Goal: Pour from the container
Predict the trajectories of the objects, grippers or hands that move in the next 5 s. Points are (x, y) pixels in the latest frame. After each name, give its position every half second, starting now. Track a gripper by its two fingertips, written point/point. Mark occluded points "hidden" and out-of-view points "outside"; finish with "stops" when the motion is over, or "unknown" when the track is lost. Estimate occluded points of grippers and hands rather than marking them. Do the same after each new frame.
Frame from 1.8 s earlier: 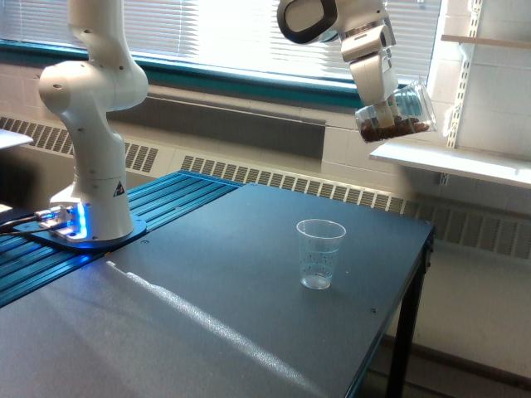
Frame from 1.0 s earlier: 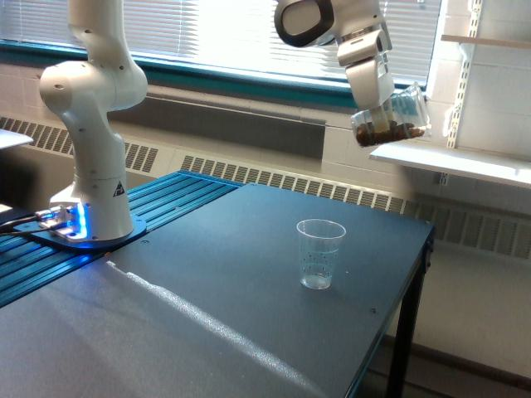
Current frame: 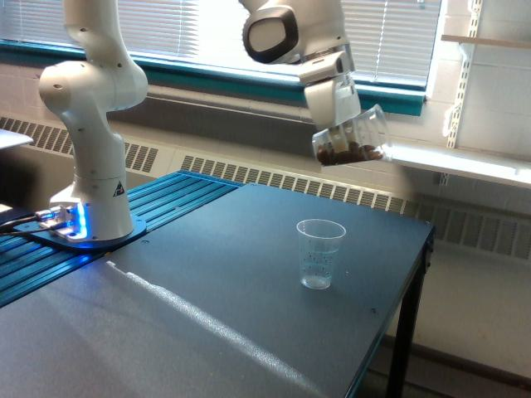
clear plastic container: (353, 138) (331, 150) (311, 160) (300, 168) (288, 176) (284, 181) (284, 185) (284, 189) (282, 191) (282, 193) (295, 187)
brown beans: (348, 154) (326, 164) (305, 174) (294, 182) (282, 189) (277, 194) (277, 197) (276, 199) (275, 201) (275, 202) (290, 200)
gripper: (349, 146)/(350, 145) (329, 158)/(330, 157) (304, 168)/(305, 167) (280, 180)/(281, 180) (281, 181)/(282, 181) (283, 189)/(284, 188) (286, 189)/(287, 189) (281, 192)/(282, 192) (278, 195)/(279, 195) (280, 195)/(280, 195) (294, 190)/(294, 190)

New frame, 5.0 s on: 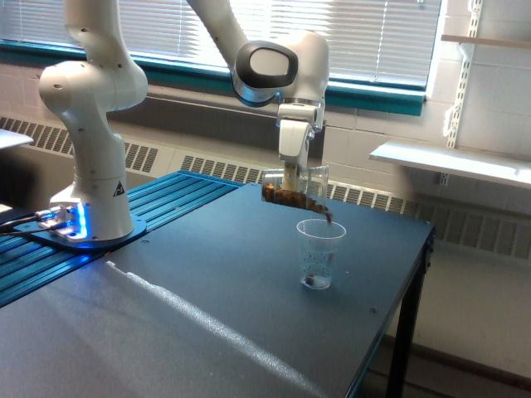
clear plastic container: (295, 187) (294, 190) (283, 198) (281, 197) (286, 194) (291, 192) (291, 191) (286, 194) (280, 197) (285, 192) (290, 189)
brown beans: (290, 200) (290, 205) (285, 221) (287, 227) (294, 230) (299, 232) (301, 237) (304, 250) (310, 263) (315, 269) (318, 273)
gripper: (294, 190)/(294, 190) (292, 192)/(292, 192) (281, 198)/(281, 199) (279, 197)/(279, 197) (290, 190)/(290, 191) (289, 191)/(289, 192) (289, 190)/(289, 191) (282, 194)/(282, 194) (277, 196)/(277, 196) (277, 194)/(277, 195) (295, 184)/(294, 185)

